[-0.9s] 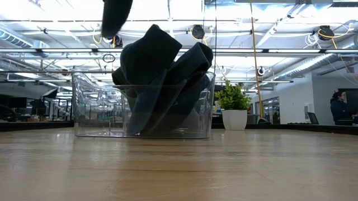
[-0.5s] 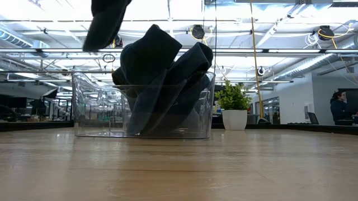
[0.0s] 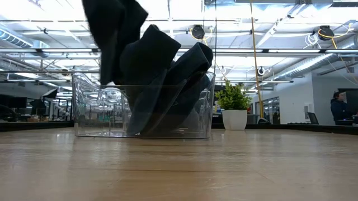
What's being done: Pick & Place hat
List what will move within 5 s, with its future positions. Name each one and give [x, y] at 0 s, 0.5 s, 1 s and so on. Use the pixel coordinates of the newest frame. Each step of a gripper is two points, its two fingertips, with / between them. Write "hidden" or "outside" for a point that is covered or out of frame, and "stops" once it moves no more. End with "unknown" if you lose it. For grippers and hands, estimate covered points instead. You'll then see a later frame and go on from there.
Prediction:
dark baseball cap: [114, 28] [113, 54] [110, 65] [119, 66] [124, 66] [121, 69] [118, 72] stops
dark baseball cap: [148, 74] [150, 77] [150, 76] [157, 78] stops
robot's left gripper: outside [113, 21]/[114, 20] [105, 19]/[106, 18] [128, 43]/[130, 42] [130, 40]/[144, 21] [127, 16]/outside outside outside outside outside outside
robot's right gripper: outside outside outside outside outside outside outside outside outside outside outside/[279, 6]

